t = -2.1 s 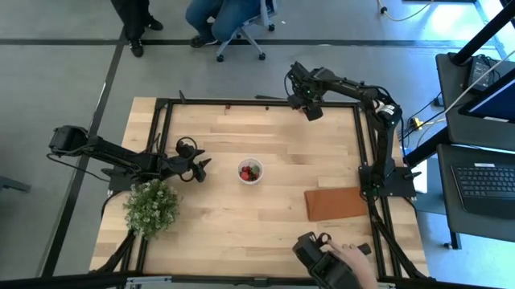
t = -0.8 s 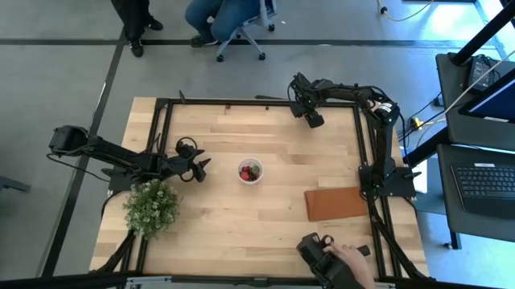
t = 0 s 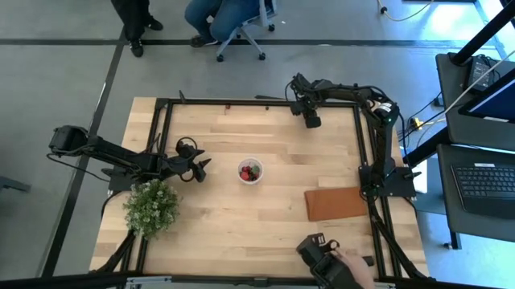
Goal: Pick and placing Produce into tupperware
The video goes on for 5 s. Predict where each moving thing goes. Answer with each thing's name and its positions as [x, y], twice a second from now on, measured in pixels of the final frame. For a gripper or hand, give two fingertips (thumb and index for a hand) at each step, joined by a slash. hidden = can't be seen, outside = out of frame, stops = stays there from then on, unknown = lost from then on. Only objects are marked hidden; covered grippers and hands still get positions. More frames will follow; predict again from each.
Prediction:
human hand: [329, 254]/[332, 247] [301, 269]/[308, 261] outside outside outside outside outside outside outside outside outside
robot's right gripper: [307, 115]/[306, 109] [290, 112]/[288, 106] [257, 141]/[255, 134] [244, 168]/[241, 161] [246, 174]/[243, 168] [248, 172]/[245, 165] [249, 172]/[245, 162] [252, 122]/[256, 113] [267, 90]/[276, 88] [260, 103]/[269, 102] [260, 105]/[269, 103]

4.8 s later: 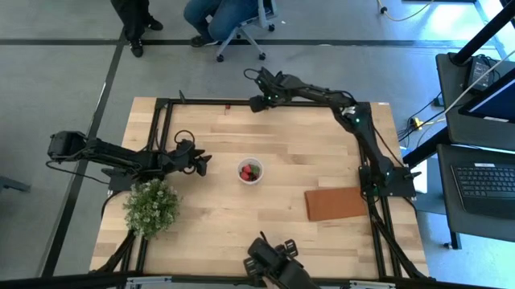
robot's right gripper: [260, 107]/[269, 105] [264, 108]/[271, 106] [261, 105]/[268, 104] [262, 105]/[269, 105] [264, 107]/[271, 107] [264, 109]/[271, 110] [263, 110]/[270, 110] [264, 109]/[272, 109] [269, 110]/[272, 110] [271, 110]/[273, 109] [272, 104]/[274, 103]

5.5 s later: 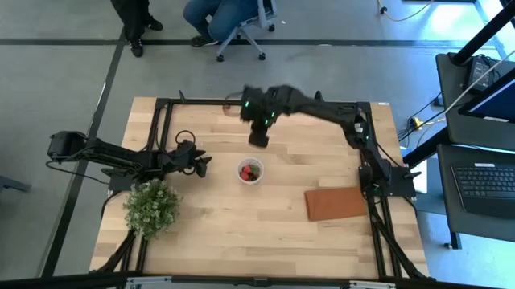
robot's left gripper: [206, 152]/[212, 157] [206, 152]/[212, 157] [205, 152]/[211, 157] [205, 152]/[211, 157] [205, 151]/[211, 156] [216, 145]/[222, 151] [210, 109]/[219, 113] [220, 107]/[228, 110] [222, 111]/[230, 113] stops
robot's right gripper: [255, 129]/[255, 127] [245, 163]/[244, 161] [252, 172]/[251, 170] [253, 174]/[252, 169] [252, 169]/[251, 158] [262, 129]/[264, 118] [275, 119]/[280, 110] [278, 122]/[283, 113] stops

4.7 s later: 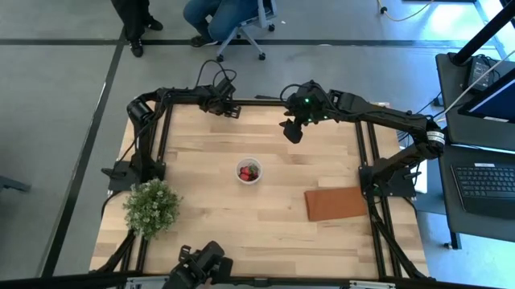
small red berry: hidden hidden hidden [251, 130] hidden hidden hidden hidden [255, 176] stops
robot's left gripper: [222, 111]/[228, 112] [227, 110]/[227, 110] [229, 100]/[229, 100] [238, 116]/[238, 116] [253, 156]/[253, 156] [249, 170]/[249, 170] [248, 172]/[248, 172] [247, 170]/[249, 174] [242, 133]/[246, 140] [208, 130]/[211, 137] [195, 136]/[197, 142]
robot's right gripper: [280, 124]/[285, 115] [280, 124]/[285, 115] [283, 127]/[287, 117] [285, 129]/[289, 119] [287, 131]/[291, 121] [286, 134]/[290, 124] [286, 134]/[289, 124] [286, 134]/[289, 124] [294, 121]/[297, 110] [319, 128]/[323, 117] [326, 137]/[329, 126]

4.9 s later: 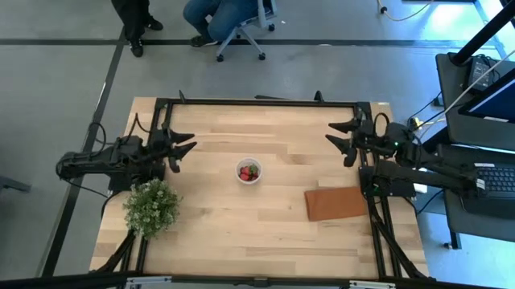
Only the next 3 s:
robot's right gripper: [326, 135]/[328, 124] [327, 139]/[329, 129] [326, 142]/[328, 132] [323, 145]/[325, 135] [323, 147]/[325, 137] stops

